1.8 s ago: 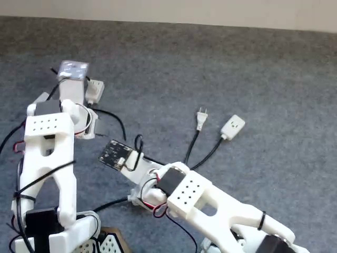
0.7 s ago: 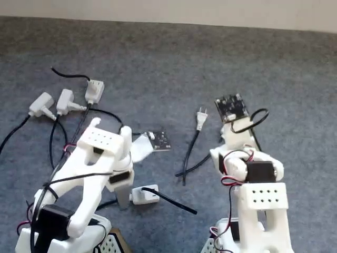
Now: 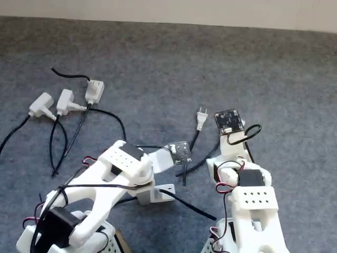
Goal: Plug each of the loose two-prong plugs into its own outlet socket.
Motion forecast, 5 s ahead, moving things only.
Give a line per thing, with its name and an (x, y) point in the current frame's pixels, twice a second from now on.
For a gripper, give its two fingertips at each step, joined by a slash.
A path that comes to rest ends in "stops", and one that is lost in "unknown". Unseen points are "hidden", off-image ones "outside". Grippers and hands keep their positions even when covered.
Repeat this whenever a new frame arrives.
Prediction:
white socket with inserted plug: (161, 193) (162, 196) (167, 176) hidden (84, 112) (93, 115) (97, 116) stops
left gripper: (145, 204)/(143, 187) (157, 216)/(155, 189) (160, 189)/(157, 170) (94, 121)/(82, 110) (94, 116)/(78, 107) (155, 116)/(144, 108) (197, 130)/(190, 120) (177, 138)/(165, 124) (104, 120)/(79, 118) (105, 134)/(82, 128) (105, 134)/(82, 128)
right gripper: (220, 172)/(238, 170) (222, 172)/(240, 170) (222, 172)/(240, 170) (221, 173)/(240, 171) (223, 173)/(242, 171) (267, 166)/(283, 171) (301, 178)/(314, 189) (266, 157)/(282, 163) (238, 130)/(256, 142) (224, 124)/(240, 139) (198, 155)/(210, 157)

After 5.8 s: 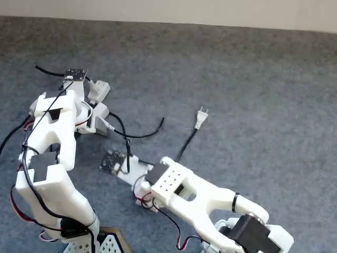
left gripper: (105, 134)/(82, 128) (105, 134)/(82, 128) (105, 134)/(82, 128) (105, 134)/(82, 128) (105, 134)/(82, 128) (119, 158)/(102, 149) (133, 181)/(123, 171) (139, 187)/(132, 176) (131, 170)/(125, 162) (131, 184)/(126, 173) (136, 193)/(129, 179)
right gripper: (155, 203)/(164, 187) (151, 203)/(160, 184) (148, 198)/(164, 173) (155, 192)/(176, 164) (172, 187)/(191, 160) (194, 186)/(217, 168) (216, 184)/(242, 176) (225, 183)/(253, 179) stops

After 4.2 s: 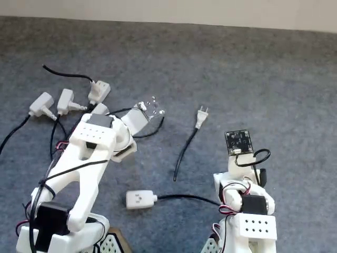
white socket with black cord: (141, 199) (141, 199) (141, 188) (145, 172) (148, 164) (148, 164) (148, 164) (148, 164) (148, 164) (148, 165) (145, 169)
left gripper: (126, 160)/(121, 154) (135, 200)/(130, 186) (137, 188)/(129, 175) (130, 166)/(120, 154) (137, 158)/(125, 149) (154, 164)/(142, 158) (156, 168)/(144, 163) (156, 163)/(141, 164) (145, 158)/(126, 164) (155, 164)/(137, 169) (152, 168)/(138, 172)

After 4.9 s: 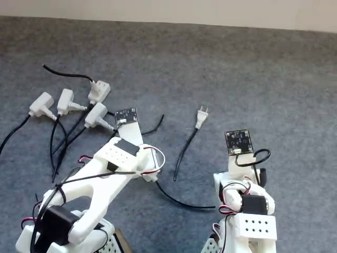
white socket with black cord: (146, 169) (143, 172) (140, 175) (137, 178) (138, 182) (138, 189) (138, 191) (140, 187) (147, 171) (154, 161) (155, 174)
left gripper: (153, 167)/(138, 172) (147, 172)/(137, 171) (142, 178)/(137, 171) (136, 184)/(136, 170) (132, 176)/(132, 164) (131, 184)/(131, 171) (133, 198)/(135, 181) (135, 198)/(136, 180) (144, 180)/(145, 164) (151, 168)/(152, 153) (144, 174)/(146, 161)

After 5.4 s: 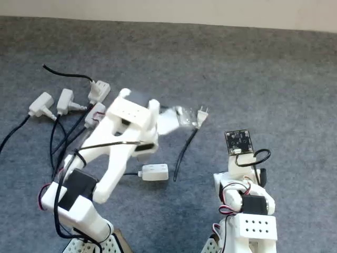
white socket with black cord: (154, 172) (156, 182) (154, 173) stops
white two-prong plug with black cord: (201, 118) (201, 118) (201, 118) (201, 118) (201, 118) hidden hidden hidden hidden hidden (189, 135)
white socket with inserted plug: (96, 115) (96, 115) (96, 115) hidden (96, 115) (91, 109) stops
white socket with inserted plug: (99, 92) (99, 92) (99, 92) hidden (99, 92) (94, 87) (87, 85) stops
left gripper: (143, 163)/(144, 152) (150, 195)/(151, 174) (145, 176)/(147, 162) (125, 128)/(115, 117) (103, 125)/(84, 126) (86, 121)/(69, 127) stops
right gripper: (225, 183)/(253, 179) (225, 183)/(253, 179) (225, 183)/(253, 179) (227, 179)/(255, 175) (199, 134)/(224, 132) (187, 123)/(211, 126) (192, 120)/(212, 123) (194, 119)/(210, 122) (196, 119)/(208, 120) (196, 124)/(207, 123) (186, 138)/(194, 132)

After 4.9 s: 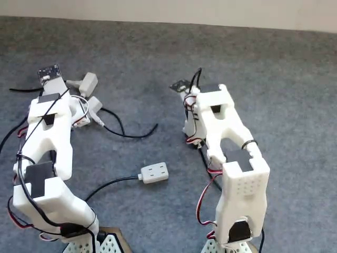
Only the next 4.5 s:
white two-prong plug with black cord: (192, 135) (181, 135) (189, 134) (186, 119) (157, 151) (145, 165) (145, 171) (150, 176) (150, 176) (153, 167)
left gripper: (88, 121)/(71, 127) (88, 121)/(71, 127) (88, 121)/(71, 127) (96, 117)/(76, 114) (106, 110)/(79, 104) (120, 128)/(91, 125) (134, 153)/(106, 150) (146, 160)/(116, 159) (147, 157)/(115, 158) (144, 154)/(114, 155)
right gripper: (188, 138)/(196, 132) (177, 139)/(185, 132) (186, 137)/(194, 131) (182, 124)/(192, 118) (154, 156)/(162, 148) (143, 170)/(151, 162) (143, 177)/(150, 168) (148, 181)/(155, 172) (148, 181)/(156, 172) (151, 172)/(159, 164)

